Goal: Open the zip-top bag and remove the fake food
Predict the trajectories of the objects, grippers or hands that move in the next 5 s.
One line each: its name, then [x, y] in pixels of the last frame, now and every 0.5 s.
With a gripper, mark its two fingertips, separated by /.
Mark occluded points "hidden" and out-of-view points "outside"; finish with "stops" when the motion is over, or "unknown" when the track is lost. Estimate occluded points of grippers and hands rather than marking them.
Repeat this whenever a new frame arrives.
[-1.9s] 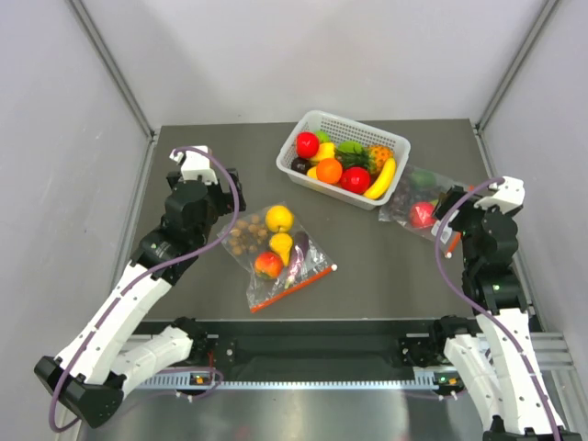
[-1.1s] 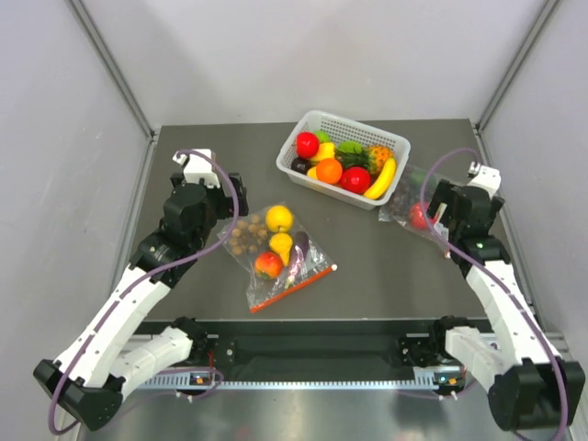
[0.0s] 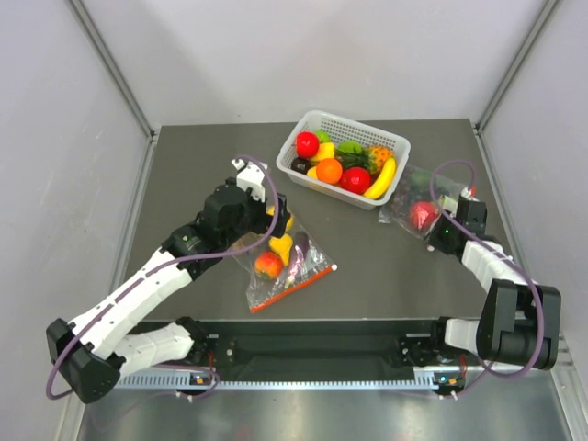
clear zip-top bag with orange zipper: [424, 202] [426, 209] [396, 234] [374, 247] [369, 249] [366, 250] [365, 249] [361, 246] [362, 242] [358, 241] [356, 242]
green fake pear: [447, 204] hidden [382, 264] [378, 263] [375, 264] [375, 267] [374, 267] [371, 262] hidden hidden [363, 253]
robot's left gripper: [257, 203]/[288, 214] [293, 230]/[319, 244] [319, 245]/[340, 260] [320, 246]/[341, 261] [312, 242]/[332, 255] [327, 252]/[334, 258] [331, 260]/[332, 261] [334, 237]/[335, 237] [337, 239]/[338, 239] [339, 240]/[340, 240] [322, 233]/[333, 239]
robot's right gripper: [427, 239]/[431, 242] [404, 235]/[404, 235] [355, 240]/[355, 240] [333, 241]/[333, 241] [331, 242]/[331, 242] [330, 250]/[330, 250] [328, 248]/[342, 245] [348, 239]/[367, 226] [339, 248]/[355, 238] [340, 247]/[345, 244] [351, 228]/[351, 228]

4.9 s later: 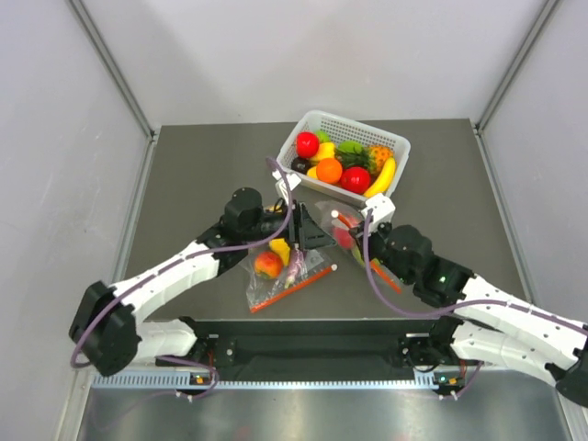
clear zip-top bag with orange zipper: [356, 242] [350, 247] [348, 255] [343, 257] [341, 251] [340, 247] [339, 243] [339, 241] [342, 242] stops
green fake pear: [364, 253] [359, 256] [352, 259] [346, 261] [347, 255] [348, 251] [348, 249] [347, 248] [349, 247] [352, 246] [356, 245]
robot's left gripper: [328, 237]/[336, 240] [299, 214]/[313, 229] [308, 214]/[318, 228] [321, 224]/[321, 224] [324, 208]/[324, 208] [321, 211]/[321, 211] [319, 211]/[319, 211] [318, 211]/[318, 211] [314, 198]/[326, 217] [329, 201]/[338, 220] [337, 215]/[337, 215]
robot's right gripper: [351, 229]/[351, 229] [338, 235]/[338, 235] [330, 237]/[330, 237] [350, 223]/[363, 208] [337, 210]/[355, 191] [323, 213]/[338, 195] [319, 207]/[332, 193] [326, 197]/[327, 196] [331, 199]/[332, 198] [330, 203]/[331, 201] [334, 205]/[335, 204]

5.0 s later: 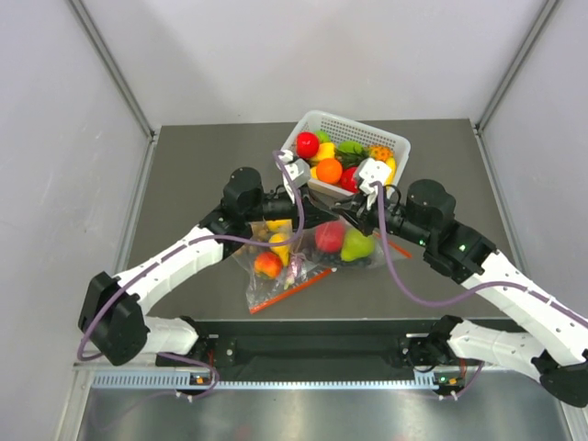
robot's left gripper: [338, 215]/[338, 215] [336, 217]/[336, 217] [333, 211]/[333, 211] [335, 213]/[335, 213] [338, 215]/[338, 215] [338, 213]/[338, 213] [340, 212]/[340, 212] [339, 210]/[339, 210] [333, 198]/[332, 207] [332, 207]/[329, 220] [334, 204]/[334, 219]
robot's right gripper: [334, 205]/[335, 203] [334, 214]/[336, 211] [336, 220]/[343, 209] [329, 218]/[335, 208] [327, 208]/[333, 200] [330, 204]/[331, 203] [335, 206]/[336, 204] [337, 207]/[338, 205] [334, 208]/[335, 207] stops

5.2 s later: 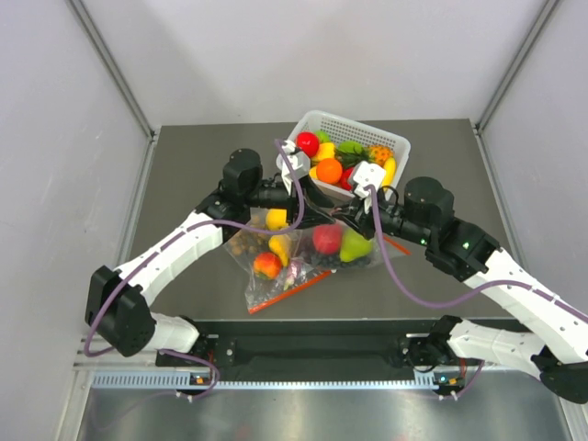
clear zip-top bag with orange zipper: [342, 239] [345, 240] [349, 240] [343, 239] [336, 236] [325, 226] [315, 215] [301, 202] [306, 206] [328, 221] [332, 226]
green fake pear: [356, 244] [356, 246] [361, 246] [362, 243] [357, 241] [336, 234] [328, 223] [311, 210] [313, 214] [340, 226] [341, 233]
robot's left gripper: [334, 205]/[335, 220] [341, 213]/[341, 213] [344, 212]/[344, 212] [343, 208]/[343, 208] [338, 205]/[338, 205] [317, 186]/[317, 186] [302, 170]/[302, 170] [273, 158]/[273, 158] [275, 164]/[275, 164] [313, 187]/[313, 187] [316, 200]/[316, 200]
robot's right gripper: [334, 211]/[334, 209] [335, 212]/[335, 210] [340, 210]/[341, 209] [341, 208]/[341, 206] [340, 209]/[341, 207] [343, 213]/[343, 212] [345, 216]/[346, 215] [350, 221]/[351, 220] [354, 223]/[355, 222] [349, 226]/[369, 204] [343, 204]/[363, 185]

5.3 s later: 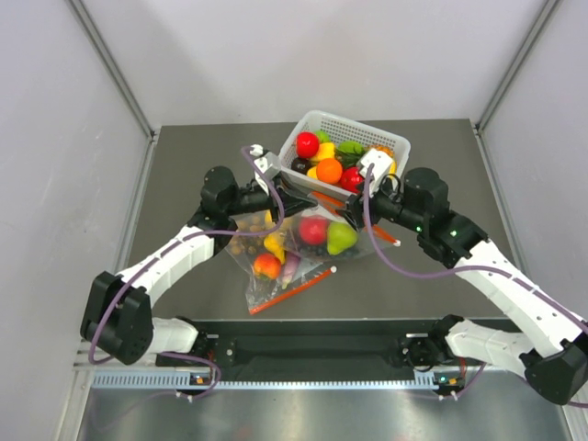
clear zip-top bag with orange zipper: [334, 229] [334, 230] [337, 228] [341, 227] [346, 226] [351, 224] [348, 227] [349, 225] [350, 223] [350, 228] [347, 231]
robot's left gripper: [316, 201]/[316, 201] [316, 205]/[316, 205] [312, 186]/[320, 202] [320, 186]/[335, 200] [336, 211]/[339, 213] [330, 210]/[330, 210] [330, 212]/[330, 212] [330, 212]/[330, 212] [331, 215]/[331, 215] [336, 220]/[336, 220] [335, 223]/[335, 223]
robot's right gripper: [337, 207]/[355, 187] [329, 213]/[340, 192] [330, 210]/[330, 210] [348, 188]/[348, 188] [354, 185]/[354, 185] [361, 188]/[370, 184] [358, 214]/[369, 197] [332, 230]/[341, 220] [341, 224]/[356, 217] [336, 233]/[359, 222] [323, 245]/[345, 234]

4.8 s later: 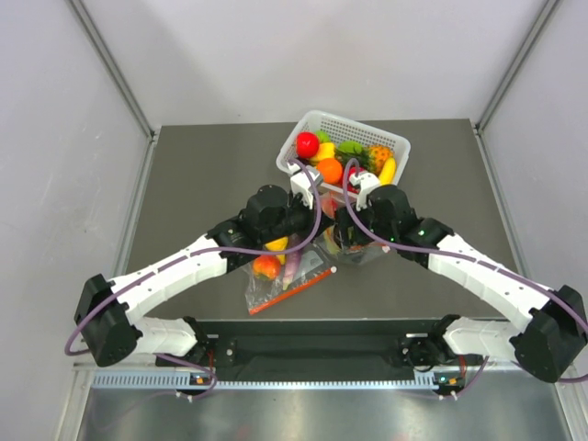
clear zip-top bag with orange zipper: [350, 231] [343, 230] [339, 228] [337, 226] [335, 225] [330, 235] [325, 243] [322, 247] [322, 249] [322, 247] [324, 243]
green fake pear: [336, 234] [337, 234] [340, 230] [344, 225] [348, 221] [351, 203] [346, 161] [337, 126] [328, 123] [333, 130] [336, 133]
robot's left gripper: [334, 221]/[334, 221] [334, 221]/[334, 221] [330, 216]/[330, 216] [330, 216]/[330, 216] [315, 204]/[315, 204] [317, 211]/[317, 211] [306, 219]/[306, 219] [302, 226]/[302, 226] [304, 229]/[304, 229] [304, 228]/[304, 228] [313, 221]/[313, 221]
robot's right gripper: [331, 236]/[354, 227] [321, 242]/[344, 232] [322, 234]/[337, 227] [332, 225]/[348, 219] [346, 232]/[362, 224] [348, 221]/[363, 213] [346, 169]/[364, 163] [333, 136]/[348, 133] [322, 132]/[341, 129] [325, 137]/[349, 132] [345, 166]/[368, 152]

